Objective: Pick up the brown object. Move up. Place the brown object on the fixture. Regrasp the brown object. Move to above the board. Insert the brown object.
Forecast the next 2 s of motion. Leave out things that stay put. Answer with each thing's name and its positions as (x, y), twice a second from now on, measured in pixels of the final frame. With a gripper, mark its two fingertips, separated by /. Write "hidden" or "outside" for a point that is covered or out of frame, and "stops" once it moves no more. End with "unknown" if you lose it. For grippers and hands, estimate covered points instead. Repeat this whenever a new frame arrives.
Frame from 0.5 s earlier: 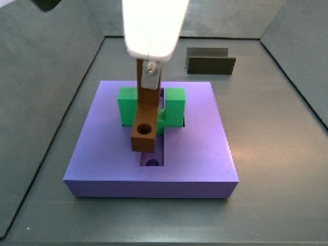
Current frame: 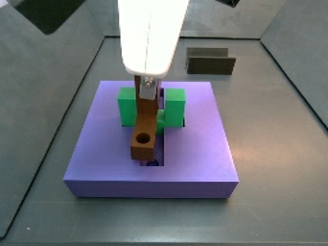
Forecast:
brown T-shaped block: (146, 113) (149, 116) (151, 119) (153, 120) (154, 126)
gripper: (148, 89)/(151, 75) (151, 95)/(154, 81) (153, 95)/(156, 81) (156, 96)/(157, 81) (156, 99)/(158, 84)

